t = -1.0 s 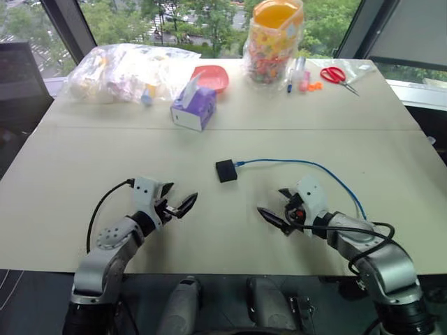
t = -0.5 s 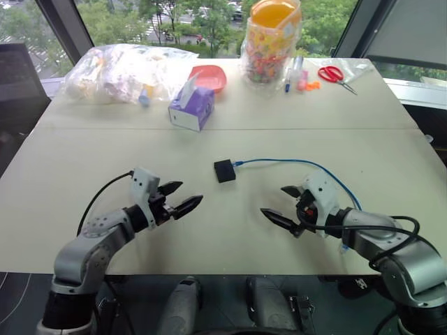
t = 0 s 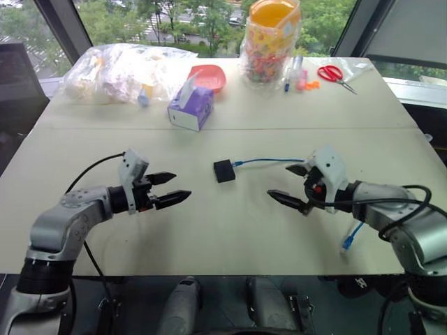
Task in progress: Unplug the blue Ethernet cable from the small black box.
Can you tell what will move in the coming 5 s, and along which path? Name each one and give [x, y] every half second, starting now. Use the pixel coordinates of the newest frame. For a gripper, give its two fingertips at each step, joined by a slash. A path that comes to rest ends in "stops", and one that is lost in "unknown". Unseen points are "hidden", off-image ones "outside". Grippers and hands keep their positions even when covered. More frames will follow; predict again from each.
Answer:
small black box: [224, 171] [224, 171] [213, 170] [207, 168] [207, 162] [207, 157] [201, 157] [200, 161] [198, 165] stops
blue Ethernet cable: [323, 170] [323, 170] [314, 173] [310, 175] [310, 176] [311, 177] [307, 174] stops
left gripper: [177, 175]/[191, 192] [180, 167]/[193, 184] [171, 168]/[187, 186] [170, 164]/[185, 182] [189, 156]/[198, 168] [207, 148]/[210, 155] [206, 148]/[207, 155] [205, 152]/[207, 162] [204, 156]/[205, 165] stops
right gripper: [285, 167]/[267, 192] [266, 147]/[251, 172] [237, 157]/[230, 170] [221, 162]/[218, 167] [221, 154]/[220, 160] [221, 147]/[222, 153] [226, 146]/[223, 170] [224, 152]/[214, 177] [218, 155]/[212, 170] [217, 157]/[213, 168] [216, 159]/[213, 167]

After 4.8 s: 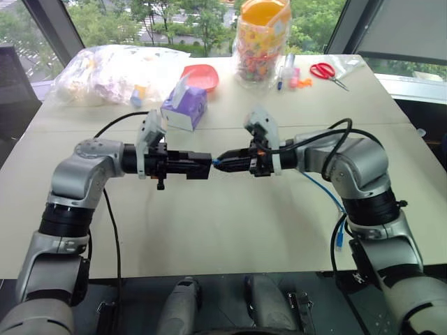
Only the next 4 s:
small black box: [199, 166] [199, 166] [199, 166] [199, 166] [199, 168] [200, 173] [202, 175] [205, 168] [208, 162]
blue Ethernet cable: [305, 174] [305, 175] [305, 175] [305, 175] [305, 176] [306, 177] [311, 179] [320, 180] [330, 181]
left gripper: [205, 157]/[207, 167] [205, 157]/[207, 167] [205, 157]/[207, 167] [205, 157]/[207, 167] [206, 160]/[207, 169] [206, 165]/[206, 174] [208, 166]/[209, 175] [210, 160]/[212, 170] [212, 155]/[214, 164]
right gripper: [217, 159]/[214, 166] [216, 159]/[212, 169] [215, 158]/[211, 171] [215, 158]/[210, 173] [216, 161]/[212, 171] [217, 167]/[213, 174] [224, 168]/[220, 174] [236, 160]/[233, 165] [249, 153]/[247, 156]

